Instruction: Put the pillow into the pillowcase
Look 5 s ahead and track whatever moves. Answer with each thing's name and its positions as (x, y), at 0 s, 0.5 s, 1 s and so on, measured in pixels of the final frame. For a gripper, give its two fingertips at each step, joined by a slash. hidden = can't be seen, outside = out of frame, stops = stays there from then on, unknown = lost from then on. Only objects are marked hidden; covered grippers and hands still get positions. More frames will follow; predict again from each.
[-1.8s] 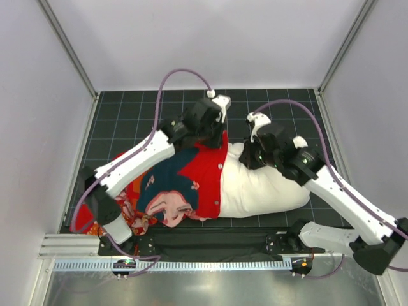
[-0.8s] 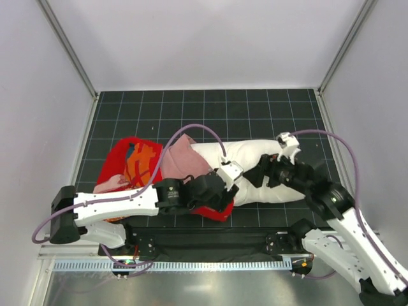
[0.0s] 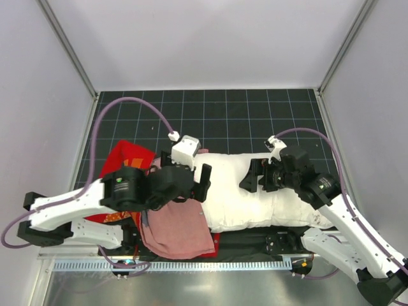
white pillow: (250, 191) (250, 191) (247, 191) (246, 192) (250, 196) stops
red patterned pillowcase: (158, 203) (158, 203) (159, 199) (165, 185) (178, 162) (178, 161) (178, 163) (179, 163) (183, 164) (188, 165) (188, 165)
robot's left gripper: (186, 173)/(211, 183) (165, 164)/(189, 167) (192, 161)/(192, 161) (236, 136)/(236, 136) (238, 144)/(238, 144) (240, 150)/(240, 150) (230, 146)/(230, 146) (229, 146)/(229, 146) (259, 174)/(259, 174) (263, 176)/(263, 176) (237, 164)/(237, 164)
robot's right gripper: (241, 184)/(259, 182) (236, 186)/(253, 182) (236, 184)/(237, 184) (226, 165)/(227, 165) (228, 177)/(228, 177) (229, 172)/(237, 171) (233, 161)/(245, 161) (222, 156)/(222, 156) (209, 160)/(210, 160) (217, 156)/(217, 156) (229, 152)/(230, 153)

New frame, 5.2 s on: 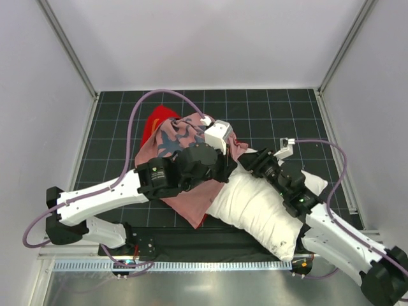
white pillow: (250, 198) (249, 196) (246, 194) (247, 195) (248, 197) (247, 195) (247, 178) (251, 145) (231, 170) (228, 171) (225, 173)
red patterned pillowcase: (187, 165) (185, 164) (188, 164) (184, 166) (185, 168) (184, 166) (183, 154) (180, 135) (158, 146) (148, 154) (146, 155)
robot's left gripper: (237, 164)/(237, 164) (247, 173)/(250, 175) (234, 145)/(258, 158) (225, 138)/(245, 154) (226, 140)/(246, 157) (236, 148)/(238, 149) (235, 104)/(235, 104) (211, 113)/(211, 113) (223, 153)/(223, 153) (206, 171)/(206, 171) (195, 176)/(195, 176)
robot's right gripper: (237, 154)/(242, 157) (264, 142)/(285, 150) (266, 161)/(277, 166) (263, 161)/(263, 161) (262, 166)/(263, 166) (263, 166)/(264, 166) (259, 139)/(260, 140) (242, 146)/(243, 145) (210, 180)/(211, 179) (213, 190)/(214, 189) (214, 196)/(215, 194)

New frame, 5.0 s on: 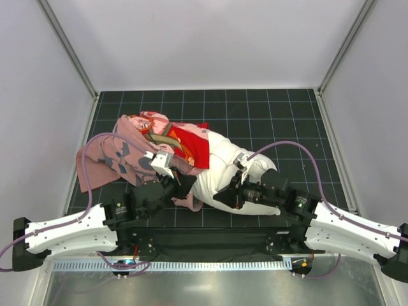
white pillow: (225, 173) (220, 173) (218, 177) (215, 182) (212, 186) (208, 191) (204, 194) (219, 191) (227, 183) (230, 172) (230, 168)
red patterned pillowcase: (146, 155) (142, 156) (141, 156) (140, 155) (139, 154) (135, 153) (134, 155) (150, 162) (161, 152) (170, 142) (173, 137)
robot's left gripper: (195, 176)/(195, 176) (178, 177)/(178, 177) (177, 181)/(177, 181) (172, 178)/(172, 178) (186, 175)/(187, 175) (215, 162)/(215, 162) (215, 152)/(215, 152) (227, 151)/(227, 151) (220, 135)/(246, 143) (178, 163)/(203, 173) (179, 178)/(201, 188)
robot's right gripper: (214, 197)/(215, 194) (215, 192)/(229, 180) (224, 179)/(242, 165) (212, 187)/(230, 169) (209, 186)/(211, 184) (197, 172)/(199, 170) (198, 168)/(199, 167) (224, 164)/(226, 165) (252, 135)/(273, 141) (249, 169)/(270, 172) (244, 175)/(265, 177)

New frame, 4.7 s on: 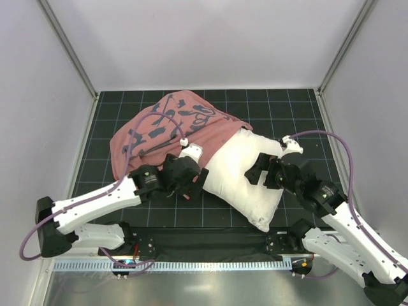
white pillow: (231, 168) (229, 168) (227, 172) (217, 173) (207, 173) (211, 180) (216, 186) (213, 179) (226, 149) (235, 123) (223, 123)
red patterned pillowcase: (173, 137) (173, 137) (169, 140) (149, 158) (138, 181) (137, 188) (138, 190) (144, 185) (160, 181) (202, 179) (216, 180)
robot's left gripper: (176, 177)/(199, 187) (180, 179)/(197, 186) (189, 181)/(189, 181) (191, 193)/(191, 193) (211, 228)/(211, 229) (196, 187)/(196, 187) (190, 169)/(190, 169) (201, 173)/(201, 173) (257, 137)/(257, 137) (248, 101)/(248, 101) (174, 160)/(176, 161)
robot's right gripper: (246, 174)/(266, 177) (242, 177)/(263, 178) (234, 183)/(250, 183) (211, 183)/(212, 183) (206, 170)/(207, 170) (217, 160)/(233, 160) (266, 182)/(280, 182) (246, 196)/(249, 196) (269, 121)/(271, 121) (267, 100)/(268, 100) (196, 146)/(198, 146)

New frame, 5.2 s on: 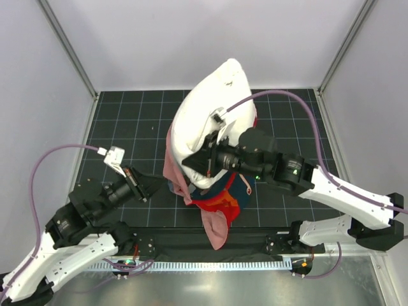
white pillow: (214, 129) (207, 143) (210, 143) (204, 141) (198, 128) (198, 136) (198, 141) (188, 118) (200, 101) (193, 103) (201, 91)
red patterned pillowcase: (214, 180) (212, 182) (212, 182) (212, 181) (214, 179) (215, 178) (213, 178) (208, 172) (190, 161) (152, 150) (213, 148)
robot's left gripper: (166, 177)/(168, 177) (144, 161)/(166, 160) (150, 146)/(170, 144) (172, 138)/(172, 138) (160, 132)/(160, 132) (160, 129)/(160, 129) (159, 128)/(159, 128) (155, 122)/(155, 122) (141, 102)/(141, 102) (125, 85)/(125, 85) (113, 45)/(113, 45)
robot's right gripper: (184, 160)/(185, 160) (176, 181)/(177, 180) (178, 181)/(179, 179) (164, 179)/(168, 176) (145, 174)/(164, 158) (266, 159)/(276, 157) (231, 155)/(250, 158) (225, 143)/(227, 143) (240, 91)/(241, 91) (221, 93)/(222, 93) (251, 79)/(251, 80)

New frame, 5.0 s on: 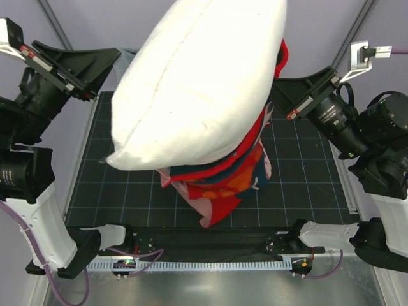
white pillow: (201, 91) (172, 113) (165, 107) (160, 99) (162, 89) (150, 74) (157, 78) (198, 101) (239, 123) (245, 131) (235, 133)
red patterned pillowcase: (214, 148) (188, 162) (189, 152) (186, 144) (166, 146) (155, 128) (174, 125) (212, 151) (249, 177) (257, 187) (251, 187)
robot's left gripper: (116, 49)/(116, 49) (125, 108)/(125, 108) (38, 18)/(38, 18) (94, 79)/(94, 79) (101, 88)/(101, 88) (72, 36)/(72, 36) outside outside (80, 80)/(80, 80) (133, 110)/(135, 103) (155, 108)/(163, 115)
robot's right gripper: (252, 79)/(252, 79) (248, 89)/(249, 88) (254, 86)/(254, 85) (310, 50)/(310, 49) (252, 84)/(252, 84) (311, 46)/(310, 45) (246, 12)/(246, 12) (265, 50)/(266, 50) (322, 78)/(322, 77) (288, 85)/(288, 85) (254, 82)/(253, 82)

